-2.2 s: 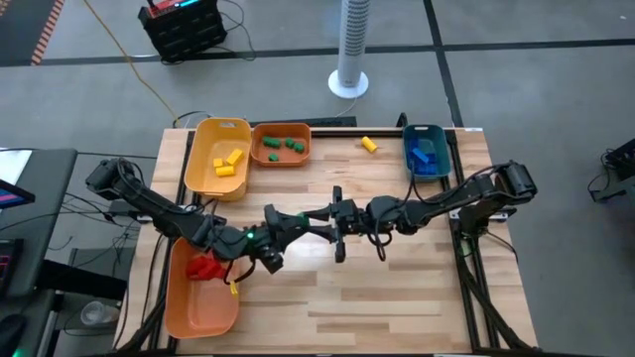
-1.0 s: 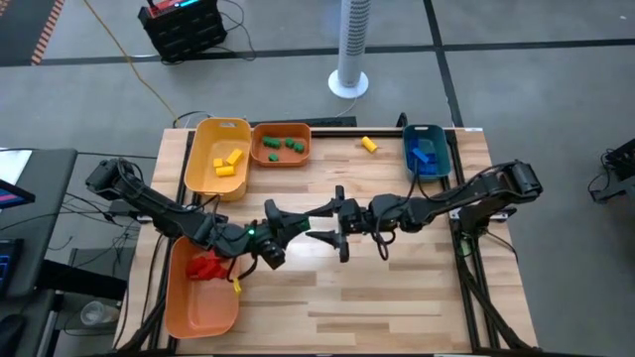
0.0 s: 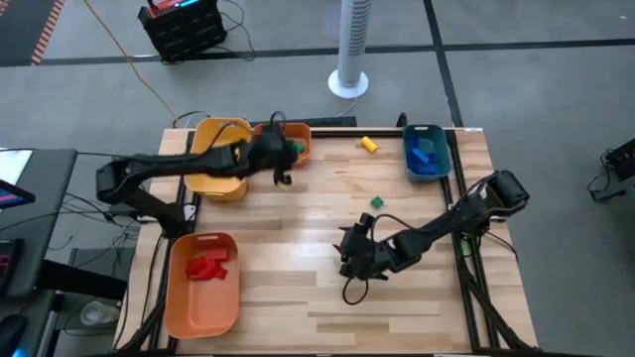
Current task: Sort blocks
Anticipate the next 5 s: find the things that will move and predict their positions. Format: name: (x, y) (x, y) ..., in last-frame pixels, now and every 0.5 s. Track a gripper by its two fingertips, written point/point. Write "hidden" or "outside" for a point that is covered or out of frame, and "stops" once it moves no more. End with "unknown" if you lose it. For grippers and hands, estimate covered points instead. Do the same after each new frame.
small green block: (297, 148) hidden hidden hidden hidden hidden (285, 160) stops
robot's left gripper: (296, 146)/(298, 156) (291, 134)/(293, 143) (286, 149)/(287, 158) (284, 143)/(283, 157) (329, 162)/(325, 176) (358, 188)/(353, 203) (376, 196)/(371, 210) (376, 198)/(376, 213) (364, 202)/(363, 217) (352, 223)/(350, 234) (330, 218)/(329, 230)
robot's right gripper: (333, 244)/(339, 228) (338, 245)/(345, 229) (342, 247)/(348, 230) (344, 244)/(351, 228) (380, 221)/(391, 208) (387, 217)/(399, 204) (389, 219)/(401, 207) (391, 218)/(403, 206) (385, 221)/(395, 209) (374, 210)/(384, 198) (369, 197)/(379, 185)

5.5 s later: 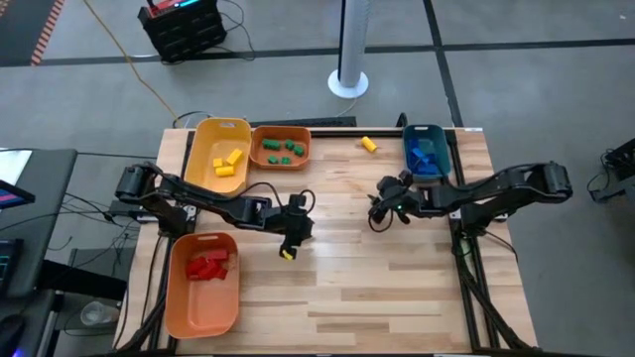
robot's right gripper: (368, 195)/(377, 184) (371, 202)/(381, 191) (373, 205)/(381, 195) (372, 211)/(379, 200) (365, 203)/(373, 191) (360, 204)/(368, 191) (359, 207)/(368, 194) (360, 204)/(369, 191) (363, 204)/(372, 192) (367, 211)/(377, 201) (368, 211)/(377, 202)

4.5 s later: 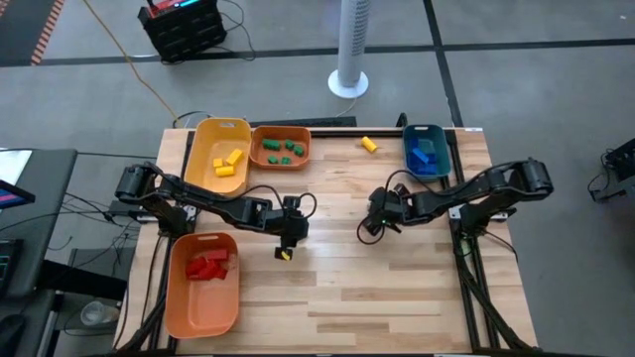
small green block: hidden hidden hidden hidden (326, 172) (303, 156) hidden (301, 157) stops
robot's left gripper: (307, 226)/(305, 237) (306, 226)/(304, 237) (304, 226)/(302, 237) (288, 212)/(288, 223) (292, 205)/(292, 216) (277, 195)/(279, 206) (273, 194)/(274, 206) stops
robot's right gripper: (367, 211)/(377, 200) (368, 211)/(377, 201) (368, 209)/(372, 205) (347, 200)/(350, 194) (325, 179)/(327, 173) (300, 163)/(302, 157) (292, 149)/(296, 142) (321, 141)/(328, 130) (353, 144)/(361, 134) (367, 153)/(376, 144) (366, 152)/(371, 146)

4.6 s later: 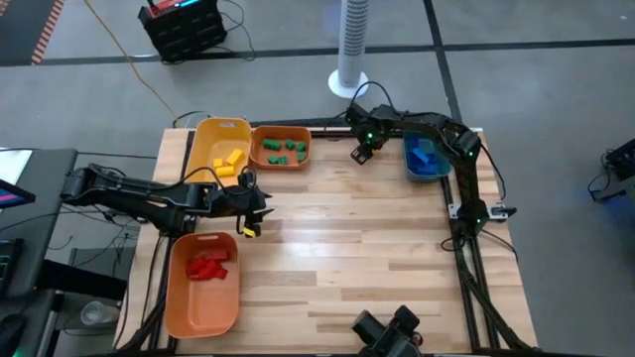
yellow cylinder block: hidden hidden hidden (332, 182) (324, 190) (314, 198) (311, 199) (311, 200) (311, 200) hidden hidden
robot's left gripper: (273, 198)/(274, 209) (273, 199)/(274, 211) (273, 199)/(275, 211) (273, 199)/(275, 211) (274, 199)/(275, 211) (297, 195)/(299, 209) (308, 190)/(311, 208) (312, 193)/(314, 205) (312, 194)/(314, 203) (292, 182)/(295, 190) (232, 166)/(238, 170)
robot's right gripper: (368, 155)/(376, 146) (367, 152)/(371, 148) (353, 172)/(355, 167) (341, 180)/(342, 174) (331, 199)/(331, 192) (316, 204)/(317, 196) (314, 206)/(314, 199) (314, 207)/(315, 199) (315, 209)/(316, 196) (340, 197)/(343, 180) (338, 207)/(340, 191)

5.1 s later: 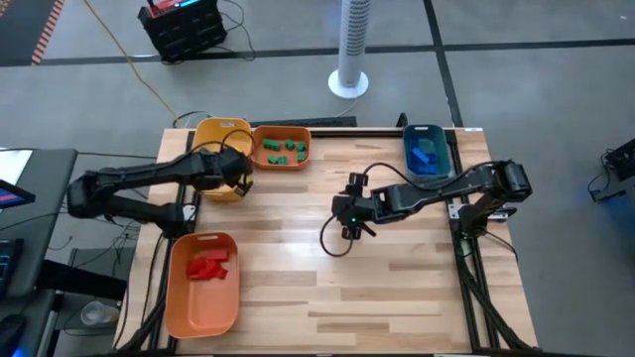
robot's left gripper: (229, 166)/(236, 171) (226, 166)/(237, 174) (244, 153)/(253, 163) (261, 180)/(267, 194) (265, 203)/(267, 218) (247, 203)/(247, 219) (235, 171)/(240, 185) (239, 174)/(245, 185) (246, 187)/(248, 195) (251, 201)/(252, 206) (249, 197)/(252, 203)
robot's right gripper: (338, 210)/(340, 193) (336, 213)/(339, 196) (343, 204)/(346, 187) (373, 191)/(381, 176) (383, 193)/(390, 179) (398, 183)/(405, 168) (424, 163)/(429, 148) (418, 167)/(420, 158) (429, 164)/(429, 161) (410, 178)/(410, 176) (402, 186)/(403, 184)

